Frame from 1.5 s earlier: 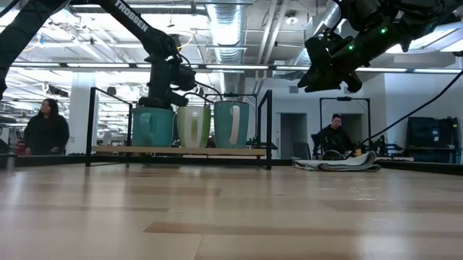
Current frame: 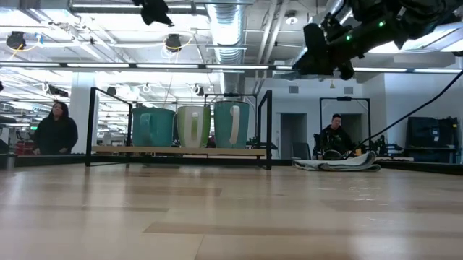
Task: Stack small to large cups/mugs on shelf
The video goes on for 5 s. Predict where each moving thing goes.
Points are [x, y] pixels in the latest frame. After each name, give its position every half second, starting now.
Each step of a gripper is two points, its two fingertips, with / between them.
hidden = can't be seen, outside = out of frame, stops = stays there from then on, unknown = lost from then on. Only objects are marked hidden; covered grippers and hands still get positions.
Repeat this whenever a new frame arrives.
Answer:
robot's left gripper: [172, 25]/[169, 14] [148, 30]/[149, 21] [131, 48]/[135, 38] [125, 63]/[130, 53] [123, 79]/[128, 69] [121, 92]/[127, 82] stops
robot's right gripper: [293, 69]/[299, 73] [312, 42]/[316, 47] [325, 39]/[328, 45] [346, 38]/[349, 45] [354, 43]/[357, 51] [356, 47]/[358, 55] [355, 49]/[357, 58] [352, 61]/[356, 69] [351, 87]/[355, 93] [351, 94]/[356, 100] [351, 94]/[356, 100]

